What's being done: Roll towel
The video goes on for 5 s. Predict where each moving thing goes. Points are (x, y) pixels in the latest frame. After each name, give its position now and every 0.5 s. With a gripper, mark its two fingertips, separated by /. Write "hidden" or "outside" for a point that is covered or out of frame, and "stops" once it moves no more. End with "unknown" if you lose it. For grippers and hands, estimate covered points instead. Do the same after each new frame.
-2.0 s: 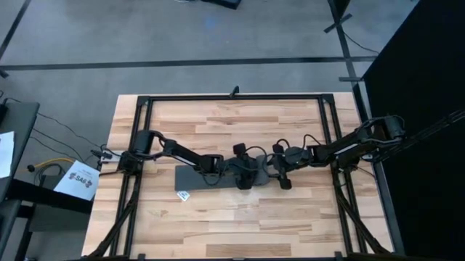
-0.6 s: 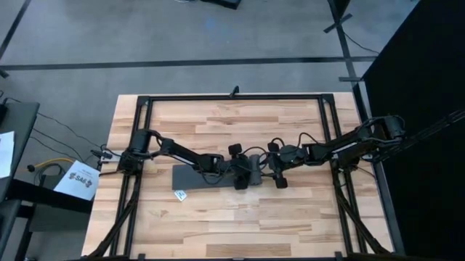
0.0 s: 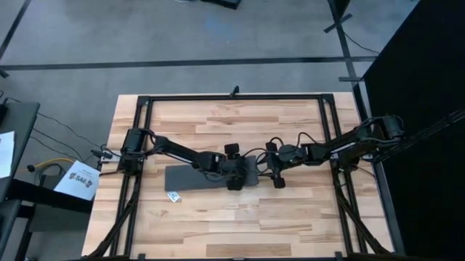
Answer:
dark gray towel: (214, 175) (206, 175) (203, 176) (204, 177) (204, 177) (202, 177) (202, 175) (201, 174) (201, 172) stops
left gripper: (247, 169)/(247, 173) (242, 171)/(242, 175) (233, 179)/(232, 183) (236, 179)/(235, 184) (237, 178)/(236, 183) (236, 177)/(236, 182) (236, 174)/(235, 182) (235, 170)/(234, 181) (234, 168)/(234, 179) (234, 167)/(235, 177) (234, 165)/(236, 174)
right gripper: (255, 164)/(257, 175) (249, 165)/(251, 176) (245, 162)/(247, 173) (244, 163)/(246, 174) (240, 164)/(243, 175) (235, 165)/(238, 175) (234, 166)/(237, 175) (232, 167)/(236, 175) (232, 167)/(236, 174) (232, 164)/(236, 172) (233, 162)/(237, 169)

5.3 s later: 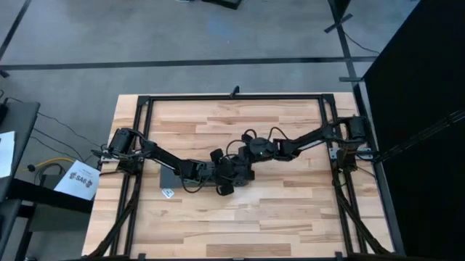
right gripper: (233, 160)/(237, 167) (233, 151)/(236, 161) (234, 153)/(236, 165) (237, 166)/(237, 179) (238, 170)/(238, 183) (241, 172)/(242, 183) (243, 172)/(244, 182) (242, 170)/(243, 180) (239, 164)/(241, 175) (237, 158)/(239, 169) (238, 156)/(240, 168)

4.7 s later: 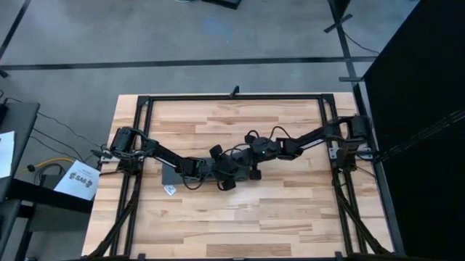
right gripper: (236, 156)/(239, 167) (240, 156)/(242, 168) (245, 159)/(247, 169) (244, 161)/(246, 168) (244, 163)/(245, 167) (243, 163)/(244, 167) (243, 163)/(244, 167) (243, 163)/(244, 168) (244, 162)/(245, 169) (244, 162)/(246, 170) (246, 161)/(248, 171)

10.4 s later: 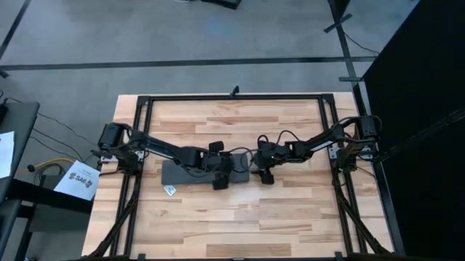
right gripper: (248, 159)/(251, 173) (248, 159)/(251, 173) (247, 159)/(250, 173) (244, 159)/(247, 172) (242, 158)/(245, 171) (240, 157)/(243, 170) (238, 156)/(241, 169) (233, 156)/(236, 170) (229, 158)/(232, 170) (225, 162)/(230, 173) (225, 163)/(230, 174)

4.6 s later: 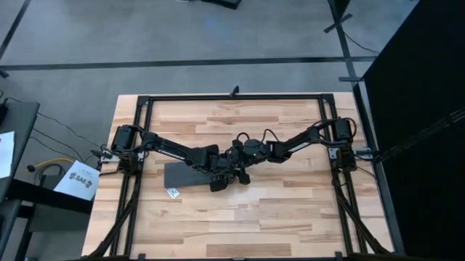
left gripper: (230, 165)/(232, 172) (227, 159)/(229, 174) (222, 159)/(227, 174) (217, 162)/(222, 175) (217, 162)/(222, 175) (218, 163)/(223, 176) (219, 167)/(224, 179) (220, 170)/(224, 181) (220, 167)/(223, 178) (219, 164)/(223, 176) (219, 162)/(222, 173)

